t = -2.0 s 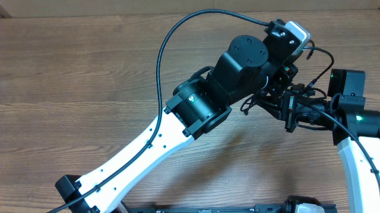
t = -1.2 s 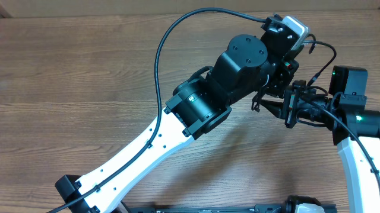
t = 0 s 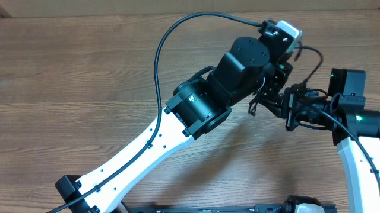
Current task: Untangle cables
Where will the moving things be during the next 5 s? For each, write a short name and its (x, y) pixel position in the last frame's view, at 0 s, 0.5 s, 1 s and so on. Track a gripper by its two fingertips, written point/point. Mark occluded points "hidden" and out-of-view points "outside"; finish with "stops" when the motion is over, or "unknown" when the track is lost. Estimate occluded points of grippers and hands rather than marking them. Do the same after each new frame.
tangled black cable bundle: (275, 82) (264, 84) (262, 85) (259, 84) (259, 81) (264, 80) (270, 79) (270, 80) (270, 78) (268, 78) (262, 83)
robot's left gripper: (287, 53)/(288, 53) (265, 61)/(265, 61) (263, 58)/(263, 58) (264, 47)/(265, 47) (274, 47)/(274, 47) (283, 50)/(283, 50) (291, 54)/(291, 54) (293, 48)/(293, 49) (294, 47)/(294, 47) (292, 49)/(293, 49) (274, 54)/(274, 54)
robot's right gripper: (258, 100)/(258, 100) (261, 100)/(261, 100) (263, 99)/(263, 99) (264, 91)/(265, 107) (262, 92)/(262, 104) (261, 94)/(262, 103) (261, 95)/(261, 102) (259, 96)/(259, 101) (259, 98)/(259, 98) (259, 98)/(259, 98) (256, 95)/(256, 95)

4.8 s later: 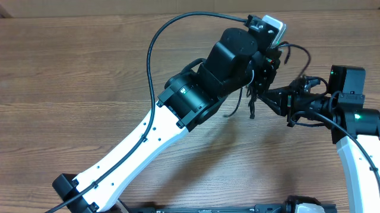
tangled black cable bundle: (262, 82) (261, 84) (259, 85) (254, 86) (255, 81) (259, 80) (259, 80) (260, 81) (256, 82) (252, 86) (251, 87)
robot's left gripper: (278, 54)/(279, 54) (272, 55)/(273, 55) (273, 55)/(273, 55) (264, 49)/(265, 49) (272, 42)/(272, 42) (274, 44)/(275, 44) (279, 47)/(279, 47) (276, 44)/(276, 44) (273, 47)/(273, 47) (263, 50)/(264, 50) (261, 51)/(261, 51)
robot's right gripper: (258, 95)/(258, 95) (256, 95)/(256, 95) (262, 95)/(262, 99) (263, 90)/(264, 101) (265, 90)/(266, 101) (262, 95)/(262, 98) (261, 97)/(261, 100) (259, 99)/(259, 99) (259, 95)/(259, 95) (264, 85)/(264, 85) (268, 91)/(268, 95)

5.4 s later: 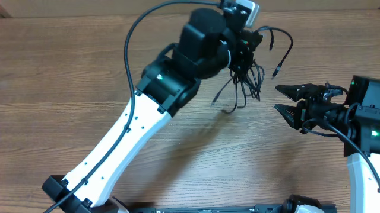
tangled black cable bundle: (251, 77) (259, 76) (265, 71) (265, 72) (266, 73) (263, 79) (251, 91) (252, 88) (257, 87) (261, 87) (261, 84)
robot's left gripper: (260, 37)/(260, 37) (267, 33)/(268, 33) (277, 31)/(277, 31) (281, 33)/(281, 33) (289, 39)/(289, 39) (280, 47)/(280, 47) (257, 51)/(257, 51) (252, 47)/(253, 47) (259, 40)/(259, 40) (269, 43)/(269, 43) (267, 48)/(267, 48)
robot's right gripper: (276, 90)/(275, 104) (271, 90)/(270, 100) (271, 90)/(270, 99) (267, 91)/(266, 97) (267, 93)/(267, 94) (270, 88)/(270, 88) (279, 74)/(279, 74) (276, 78)/(277, 92) (275, 85)/(276, 102) (276, 95)/(276, 95) (276, 90)/(276, 90)

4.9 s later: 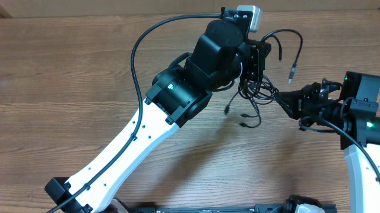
tangled black cable bundle: (259, 85) (266, 82) (259, 88) (249, 86) (261, 82) (257, 82) (265, 79) (259, 85) (251, 80) (259, 74) (258, 83)
robot's left gripper: (268, 47)/(268, 47) (264, 50)/(264, 50) (262, 53)/(262, 53) (252, 45)/(253, 46) (263, 41)/(264, 41) (265, 43)/(265, 43) (264, 45)/(264, 45) (252, 43)/(252, 43) (250, 36)/(250, 36) (267, 39)/(267, 39) (275, 41)/(275, 41)
robot's right gripper: (275, 96)/(275, 96) (276, 72)/(276, 72) (276, 69)/(276, 69) (277, 72)/(279, 87) (275, 79)/(276, 94) (272, 88)/(272, 88) (278, 69)/(278, 69) (281, 85)/(281, 85) (276, 102)/(278, 109) (278, 90)/(282, 95) (270, 89)/(281, 95)

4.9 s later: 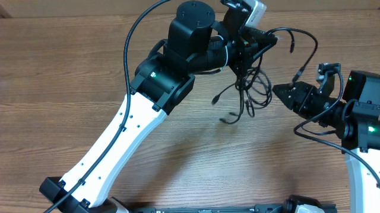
tangled black cable bundle: (257, 82) (264, 85) (266, 90) (263, 98) (259, 103) (257, 106) (251, 105) (250, 108) (249, 109) (251, 109) (254, 117)
robot's left gripper: (274, 40)/(275, 40) (284, 40)/(284, 40) (288, 46)/(288, 46) (260, 40)/(273, 59) (253, 50)/(267, 78) (247, 64)/(257, 89) (225, 60)/(233, 85) (229, 71)/(229, 102) (238, 77)/(234, 111) (245, 88)/(239, 119) (242, 101)/(238, 123)
robot's right gripper: (274, 89)/(281, 94) (264, 92)/(280, 95) (273, 94)/(273, 94) (280, 91)/(280, 91) (281, 89)/(281, 89) (270, 91)/(270, 91) (262, 97)/(262, 97) stops

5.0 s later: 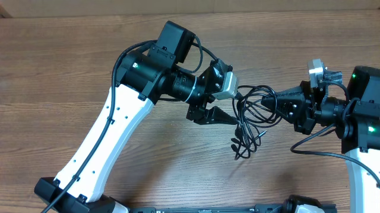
tangled black cable bundle: (254, 117) (254, 119) (252, 123) (247, 124) (243, 120) (245, 118) (245, 112) (244, 106) (242, 101) stops
robot's left gripper: (242, 101)/(238, 123) (252, 104)/(247, 124) (251, 112)/(250, 112) (250, 112)/(250, 113) (247, 109)/(247, 109) (248, 104)/(248, 104) (252, 95)/(252, 95) (256, 73)/(256, 74) (250, 67)/(249, 67) (251, 66)/(251, 66) (255, 62)/(255, 62)
robot's right gripper: (262, 100)/(262, 100) (262, 101)/(262, 101) (262, 103)/(262, 100) (260, 111)/(263, 87) (259, 101)/(269, 86) (270, 80)/(283, 80) (274, 79)/(286, 83) (268, 93)/(278, 90) (268, 100)/(272, 89) (270, 108)/(269, 90) (258, 107)/(257, 100)

